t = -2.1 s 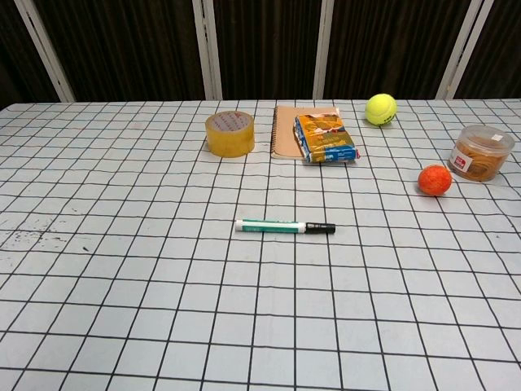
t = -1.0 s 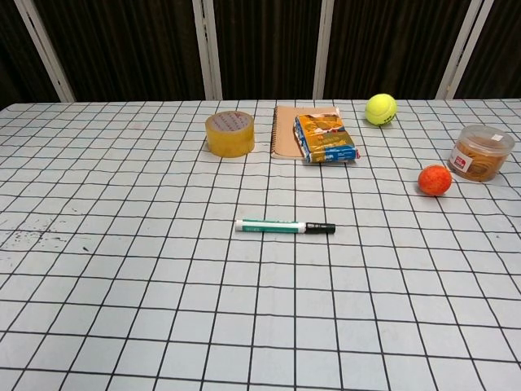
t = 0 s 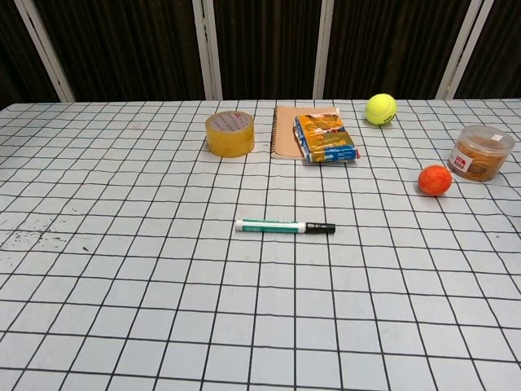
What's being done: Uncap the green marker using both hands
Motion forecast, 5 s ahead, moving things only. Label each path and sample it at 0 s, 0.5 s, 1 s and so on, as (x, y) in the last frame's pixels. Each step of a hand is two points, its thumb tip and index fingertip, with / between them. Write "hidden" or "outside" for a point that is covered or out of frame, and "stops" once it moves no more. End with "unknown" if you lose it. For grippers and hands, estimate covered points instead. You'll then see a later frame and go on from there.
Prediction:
left robot hand: outside (90, 78)/(99, 21) (176, 94)/(185, 52) (232, 128)/(242, 99) (253, 181)/(262, 159) (252, 217)/(263, 197) (266, 228)/(275, 209) (270, 235)/(277, 217) (271, 237)/(277, 219) (272, 235)/(277, 217) (272, 227)/(277, 211)

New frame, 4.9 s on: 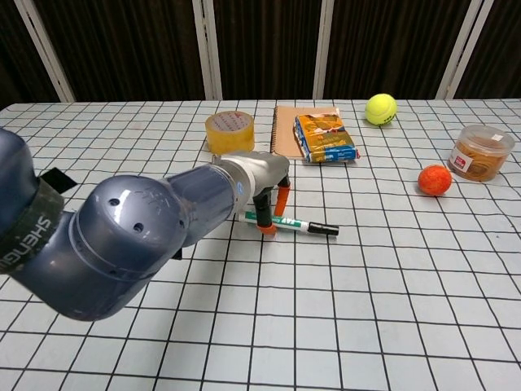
green and white marker: (278, 222) (275, 205) (289, 176) (301, 161) (312, 165) (314, 168) (314, 170) (317, 172) stops
black marker cap: (324, 229) (322, 207) (337, 175) (350, 160) (362, 165) (365, 167) (364, 169) stops
left robot hand: (273, 232)/(278, 215) (271, 215)/(275, 198) (285, 186)/(287, 169) (297, 172)/(300, 153) (308, 176)/(311, 158) (311, 179)/(313, 161) (311, 181)/(312, 163) (314, 183)/(316, 164) stops
right robot hand: outside outside (473, 165)/(449, 104) (418, 167)/(398, 115) (381, 169)/(367, 128) (377, 174)/(368, 145) (367, 180)/(362, 157) (363, 177)/(360, 160) (365, 178)/(364, 163) stops

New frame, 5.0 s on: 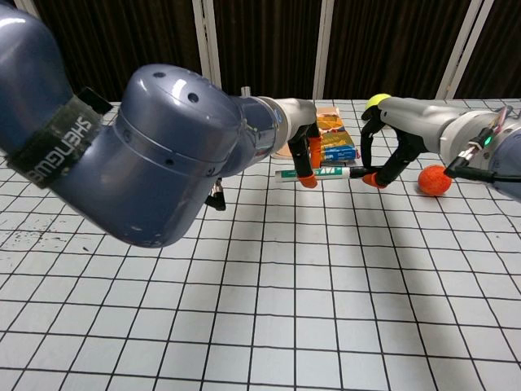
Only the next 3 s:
green and white marker: (316, 174) (314, 171) (308, 173) (289, 188) (283, 195) (279, 202) (279, 208)
black marker cap: (367, 172) (370, 172) (379, 172) (383, 193) (364, 202) (358, 200) (360, 200)
left robot hand: (313, 186)/(315, 167) (310, 182)/(311, 164) (302, 184)/(304, 165) (283, 194)/(292, 167) (270, 187)/(286, 142) (155, 120)/(186, 75) (0, 86)/(19, 33)
right robot hand: (365, 178)/(367, 166) (368, 179)/(373, 167) (376, 179)/(381, 167) (390, 198)/(384, 174) (392, 209)/(379, 151) (416, 191)/(403, 139) (507, 173)/(484, 104)

